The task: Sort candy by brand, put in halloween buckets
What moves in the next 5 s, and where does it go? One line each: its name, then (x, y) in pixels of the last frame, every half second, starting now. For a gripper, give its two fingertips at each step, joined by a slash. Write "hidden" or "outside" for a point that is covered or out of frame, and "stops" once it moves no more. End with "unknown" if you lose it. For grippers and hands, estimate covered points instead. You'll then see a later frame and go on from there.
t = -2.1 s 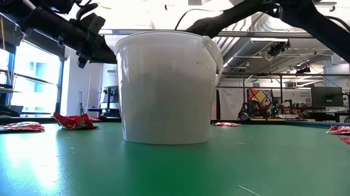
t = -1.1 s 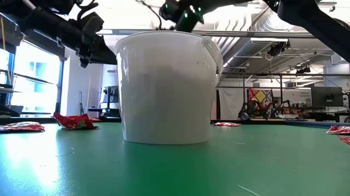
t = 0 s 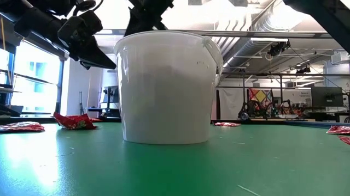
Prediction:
red candy packet: (340, 130) (340, 130) (340, 130) (340, 130) (340, 130) (340, 130) (338, 131) (334, 131) (339, 131) (345, 130) (283, 88)
robot's left gripper: (116, 67)/(116, 67) (116, 67)/(116, 67) (115, 66)/(115, 66) (114, 68)/(114, 68) (114, 69)/(114, 69) (111, 73)/(111, 73) (110, 74)/(110, 74) (109, 76)/(109, 76) stops
robot's right gripper: (127, 38)/(127, 38) (117, 31)/(117, 31) (158, 31)/(158, 31) (260, 38)/(260, 38) outside (333, 131)/(338, 128) (329, 135)/(330, 134) (312, 120)/(312, 120) (334, 125)/(337, 126) outside (290, 89)/(290, 89)

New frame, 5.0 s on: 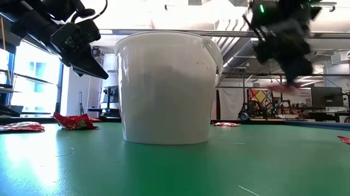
crumpled red candy packet: (75, 122) (75, 122) (75, 122) (75, 122) (75, 122) (75, 122) (75, 122) (75, 121) (88, 106) (114, 75) hidden
robot's left gripper: (108, 77)/(108, 77) (109, 78)/(109, 78) (109, 78)/(109, 78) (109, 78)/(109, 78) (104, 83)/(104, 83) (96, 90)/(94, 87) (83, 110)/(78, 109) (78, 122)/(74, 122) (91, 104)/(91, 104) (126, 69)/(126, 69) (156, 65)/(156, 65)
robot's right gripper: (290, 89)/(290, 89) (200, 46)/(200, 46) (180, 70)/(180, 70) (182, 86)/(182, 86) (181, 90)/(184, 91) (182, 71)/(182, 71) (185, 52)/(185, 53) (199, 43)/(199, 43) (200, 37)/(200, 37) (207, 35)/(207, 35) (213, 46)/(213, 46)

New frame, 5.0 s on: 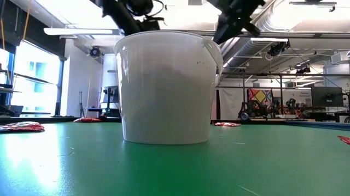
robot's left gripper: (156, 65)/(156, 65) (172, 77)/(172, 77) (174, 86)/(174, 86) (175, 80)/(177, 80) (184, 71)/(186, 70) (190, 67)/(192, 66) (192, 66)/(194, 65) (191, 66)/(194, 65) (190, 68)/(193, 66) stops
robot's right gripper: (213, 46)/(213, 46) (223, 40)/(223, 40) (224, 41)/(224, 41) (224, 45)/(224, 45) (237, 30)/(239, 38) (335, 15)/(337, 40) outside outside outside outside outside

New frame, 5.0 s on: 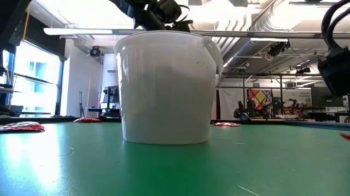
red Skittles packet: (347, 136) (331, 115) (275, 54) (220, 51) hidden hidden hidden hidden hidden hidden hidden
robot's left gripper: (189, 69)/(192, 68) (197, 59)/(198, 58) (180, 42)/(180, 41) (149, 38)/(149, 38) (136, 43)/(137, 43) (137, 44)/(137, 44) (136, 46)/(136, 46) (134, 49)/(135, 48) (128, 51)/(128, 51) (76, 65)/(76, 65) outside
robot's right gripper: outside outside (282, 31)/(282, 31) (218, 40)/(218, 40) (197, 55)/(197, 55) (188, 68)/(188, 68) (179, 72)/(179, 72) (180, 83)/(180, 83) (181, 65)/(181, 65) (174, 53)/(174, 53) (196, 55)/(196, 55)

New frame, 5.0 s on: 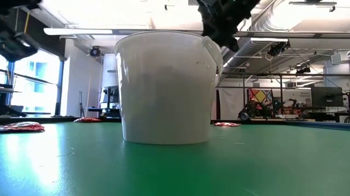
robot's left gripper: outside outside outside outside outside (19, 61)/(19, 61) (127, 50)/(127, 50) (166, 56)/(166, 56) (166, 81)/(166, 81) (165, 89)/(165, 89) (163, 79)/(165, 78)
robot's right gripper: (196, 55)/(196, 55) (203, 56)/(203, 56) (203, 55)/(203, 55) (204, 56)/(204, 56) (203, 56)/(203, 56) (204, 55)/(204, 55) (205, 55)/(205, 55) (205, 57)/(205, 57) (205, 58)/(205, 58) stops

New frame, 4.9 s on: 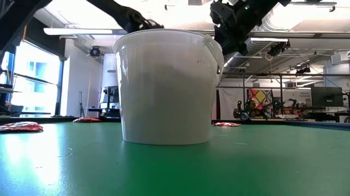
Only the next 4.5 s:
red candy packet: (87, 120) (87, 120) (87, 120) (87, 120) (87, 120) (87, 120) (90, 118) (107, 103) hidden hidden
robot's left gripper: (163, 86)/(165, 85) (142, 66)/(145, 65) (98, 96)/(101, 98) (89, 106)/(92, 110) (87, 114)/(88, 118) (85, 120)/(86, 122) (89, 118)/(89, 118) (108, 95)/(108, 95) (128, 77)/(128, 77) (153, 57)/(153, 57)

